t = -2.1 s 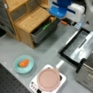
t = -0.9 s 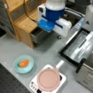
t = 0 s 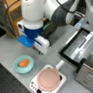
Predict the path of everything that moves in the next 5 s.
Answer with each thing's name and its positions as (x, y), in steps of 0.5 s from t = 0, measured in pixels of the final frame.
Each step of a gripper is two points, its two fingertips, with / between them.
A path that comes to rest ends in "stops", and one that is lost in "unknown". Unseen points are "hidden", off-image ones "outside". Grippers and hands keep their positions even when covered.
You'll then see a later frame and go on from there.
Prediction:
gripper: (30, 45)/(40, 53) (23, 51)/(32, 59) (19, 53)/(28, 60) (17, 55)/(26, 62) (18, 57)/(26, 64) (19, 59)/(28, 66) (20, 59)/(29, 66) (21, 61)/(30, 68) (21, 62)/(29, 68) (21, 62)/(29, 68) (22, 64)/(29, 69)

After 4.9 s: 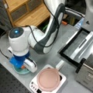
orange toy carrot: (24, 65) (25, 65) (26, 64) (27, 64) (30, 64) (35, 67) (43, 74) (48, 79) (50, 81) (49, 81) (49, 80)
gripper: (22, 63)/(29, 69) (25, 67)/(28, 69) (25, 66)/(28, 69) (24, 60)/(28, 63) (26, 61)/(31, 64) (33, 65)/(37, 69) (40, 71)/(44, 75) (46, 77)/(51, 81) (47, 78)/(51, 82) (46, 78)/(51, 82) (45, 77)/(52, 83)

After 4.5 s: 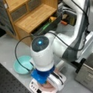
orange toy carrot: (49, 81) (49, 80) (49, 78) stops
gripper: (46, 78)/(51, 82) (45, 77)/(52, 83) (43, 75)/(53, 84) (43, 72)/(53, 82) (41, 67)/(51, 76) (33, 62)/(43, 69) (26, 57)/(36, 63) (19, 53)/(29, 59) (14, 52)/(24, 58) (13, 54)/(22, 60) (13, 57)/(22, 63)

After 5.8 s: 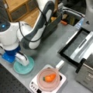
teal bowl: (24, 65) (24, 65) (24, 65) (24, 65) (24, 65) (25, 63) (26, 60) (29, 58) (38, 58) (47, 57) (58, 54)
gripper: (14, 58)/(23, 64) (15, 59)/(23, 64) (16, 60)/(22, 64) (18, 61)/(20, 62) (19, 61)/(20, 61) (20, 59)/(20, 59) (20, 56)/(20, 56) (23, 55)/(23, 55) (30, 56)/(30, 56) (41, 54)/(41, 54) (50, 51)/(51, 51)

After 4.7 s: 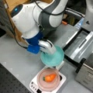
teal bowl: (52, 56) (61, 52) (68, 46) (74, 43) (79, 41) (85, 41) (90, 45) (91, 47) stops
gripper: (45, 52)/(46, 52) (53, 50)/(53, 50) (59, 44)/(59, 44) (64, 38)/(65, 38) (71, 38)/(71, 38) (76, 39)/(77, 39) (81, 43)/(81, 43) (83, 45)/(84, 45) (83, 44)/(84, 44) (78, 43)/(88, 45) (75, 41)/(87, 43)

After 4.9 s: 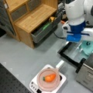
gripper: (75, 42)/(87, 44) (74, 39)/(85, 42) (71, 37)/(83, 41) (66, 38)/(77, 43) (61, 41)/(71, 47) (56, 46)/(66, 54) (54, 48)/(64, 56) (51, 54)/(61, 62) (49, 59)/(59, 68) (47, 65)/(58, 74) (45, 70)/(55, 79)

